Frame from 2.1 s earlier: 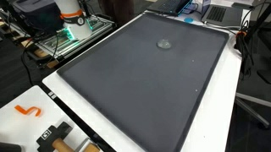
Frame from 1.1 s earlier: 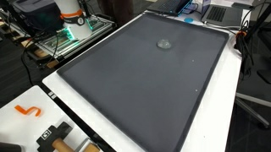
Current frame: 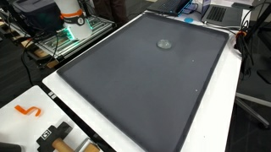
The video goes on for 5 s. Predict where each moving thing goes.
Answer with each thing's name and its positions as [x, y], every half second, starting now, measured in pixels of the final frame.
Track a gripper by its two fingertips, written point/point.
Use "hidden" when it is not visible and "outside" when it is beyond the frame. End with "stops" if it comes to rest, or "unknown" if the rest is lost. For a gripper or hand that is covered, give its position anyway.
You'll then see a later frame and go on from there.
thin wooden stick: hidden hidden hidden hidden hidden [178, 2] [180, 3] [182, 5] [184, 11] [181, 21] [178, 28]
gripper: outside outside outside outside outside outside outside outside [189, 1]/[188, 1] [184, 14]/[184, 14] [181, 22]/[181, 22]

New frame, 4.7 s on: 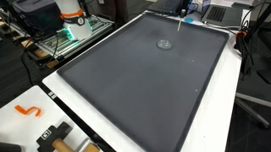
thin wooden stick: [180, 24] [178, 30] [181, 30] [185, 30] [189, 31] [188, 32] [187, 32] [186, 34] [184, 34] [181, 33] [179, 32]
gripper: [182, 18]/[182, 17] [181, 23]/[181, 23] [183, 25]/[183, 24] [188, 24]/[188, 23] [191, 24]/[191, 23] [189, 26]/[190, 25] [188, 26]/[189, 25] [187, 30]/[187, 28] [183, 31]/[184, 29] [180, 31]/[181, 29] [176, 29]/[177, 27]

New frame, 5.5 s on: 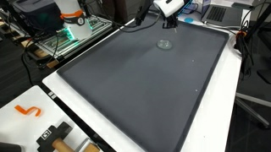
thin wooden stick: [175, 30] [174, 28] [172, 27] [171, 26] [169, 25] [168, 25] [169, 22] [169, 19] [170, 17] [167, 23] [166, 31]
gripper: [173, 27]/[174, 25] [171, 25]/[171, 23] [171, 23]/[171, 21] [169, 23]/[170, 20] [167, 21]/[168, 19] [169, 20]/[169, 18] [169, 16]/[170, 15] [170, 12]/[171, 11] [171, 9]/[172, 8] [168, 17]/[169, 16] [168, 26]/[169, 25]

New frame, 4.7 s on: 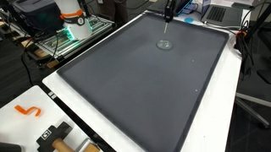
thin wooden stick: [166, 27] [166, 33] [166, 37] [166, 39] [166, 40] [166, 40] [166, 39] [170, 32] [173, 24] [175, 19] [175, 17]
gripper: [167, 22]/[168, 21] [168, 28]/[169, 27] [168, 32]/[169, 31] [167, 35]/[168, 33] [167, 36]/[168, 35] [167, 36]/[168, 35] [168, 35]/[169, 34] [173, 28]/[174, 26] [177, 17]/[178, 16] [177, 11]/[178, 10] [177, 10]/[178, 9]

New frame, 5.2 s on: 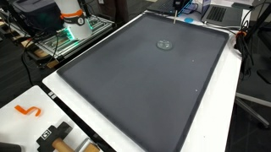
thin wooden stick: [175, 16] [176, 15] [175, 16] [177, 19] [178, 22] [180, 26] [181, 28] [182, 29] [183, 30] [182, 30] [185, 30]
gripper: [177, 10]/[178, 9] [178, 7]/[178, 7] [178, 7]/[178, 7] [181, 12]/[181, 12] [182, 15]/[182, 15] [184, 18]/[183, 18] [185, 20]/[185, 20] [187, 21]/[187, 22] [188, 22]/[187, 23] [186, 24]/[186, 24] [189, 23]/[189, 23]

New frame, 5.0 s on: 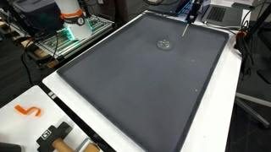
thin wooden stick: [185, 30] [185, 30] [183, 31] [178, 31] [174, 31] [171, 29] [168, 28] [166, 26] [167, 24] [166, 21] [166, 18]
gripper: [189, 23]/[189, 23] [191, 23]/[191, 22] [185, 26]/[186, 24] [178, 28]/[179, 26] [173, 26]/[175, 25] [169, 25]/[171, 23] [166, 24]/[167, 22] [164, 22]/[165, 20] [164, 19]/[166, 17] [165, 16]/[166, 13] [165, 14]/[166, 12]

